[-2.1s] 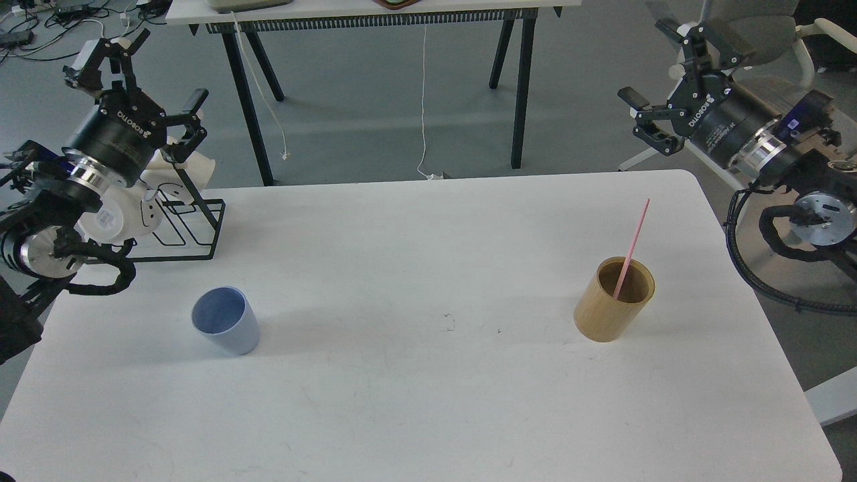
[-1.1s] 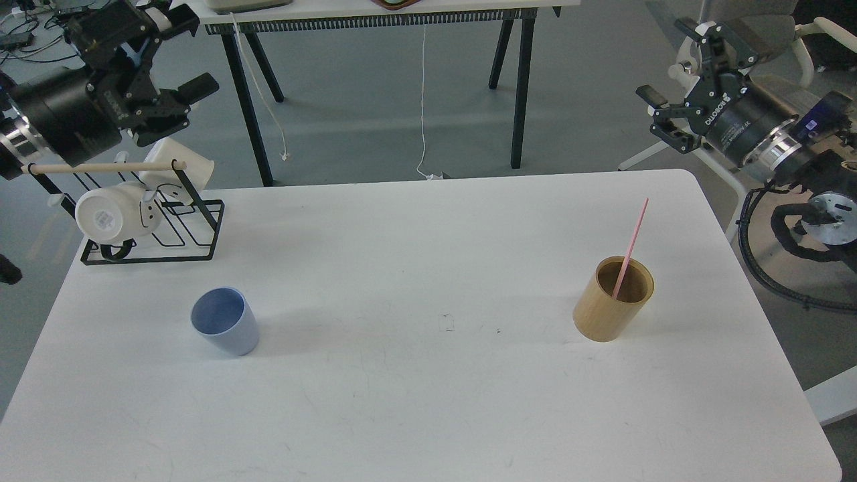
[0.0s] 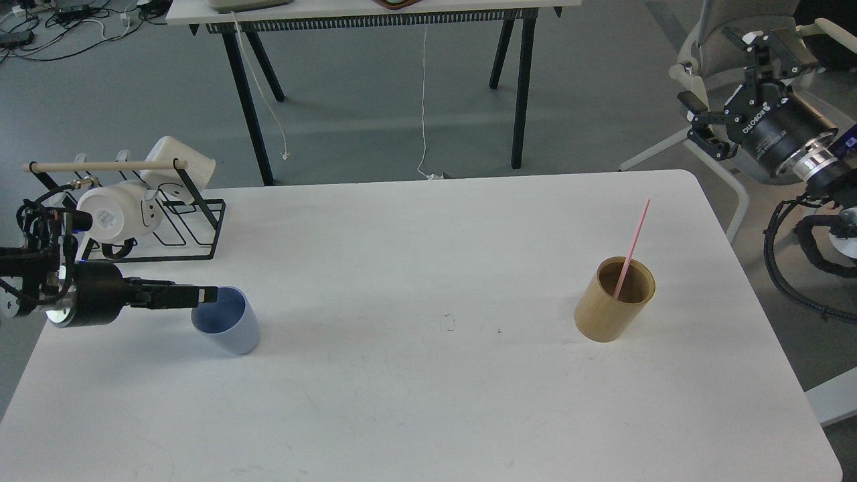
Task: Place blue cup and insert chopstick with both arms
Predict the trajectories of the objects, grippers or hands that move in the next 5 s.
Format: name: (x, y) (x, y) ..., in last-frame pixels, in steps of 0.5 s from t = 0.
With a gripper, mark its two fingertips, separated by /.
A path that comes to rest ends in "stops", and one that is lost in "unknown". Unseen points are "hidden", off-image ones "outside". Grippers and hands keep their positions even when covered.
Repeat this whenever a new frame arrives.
blue cup: (225, 320) (225, 320) (251, 289) (286, 247) (378, 245) (431, 282) (461, 292) stops
robot's left gripper: (209, 294)/(168, 290) (217, 310)/(189, 306) (209, 302)/(208, 302) (235, 250)/(235, 250) (383, 219)/(383, 219) (412, 255)/(412, 255) (452, 264)/(451, 263) (449, 266)/(444, 260) (458, 225)/(426, 210) (316, 24)/(329, 79) (200, 64)/(237, 116)
robot's right gripper: (729, 28)/(685, 89) (731, 31)/(688, 92) (736, 36)/(692, 96) (795, 23)/(746, 82) outside outside outside outside outside/(848, 117) (717, 52)/(718, 99) (679, 193)/(710, 200)

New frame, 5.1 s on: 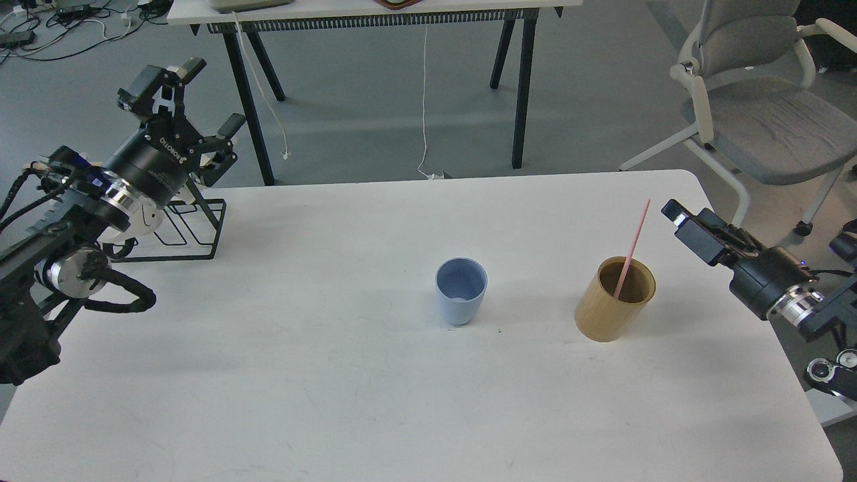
pink chopstick: (627, 262) (626, 262) (620, 258) (608, 214) (592, 154) (507, 177) (468, 209) (454, 244) (451, 256) stops
robot's left gripper: (204, 68)/(241, 120) (207, 81)/(242, 132) (215, 88)/(250, 139) (217, 93)/(251, 143) (212, 114)/(244, 163) (206, 132)/(237, 179) (208, 140)/(239, 186) (208, 145)/(238, 191) (208, 145)/(239, 191) (215, 126)/(248, 173) (226, 132)/(258, 179)
robot's right gripper: (670, 203)/(700, 211) (623, 227)/(641, 232) (618, 224)/(622, 225) (648, 188)/(649, 188) (639, 67)/(639, 67) (492, 127)/(492, 127) (459, 166)/(460, 166) (430, 198)/(463, 186) (498, 48)/(527, 63) (605, 68)/(575, 126) (658, 62)/(611, 115)

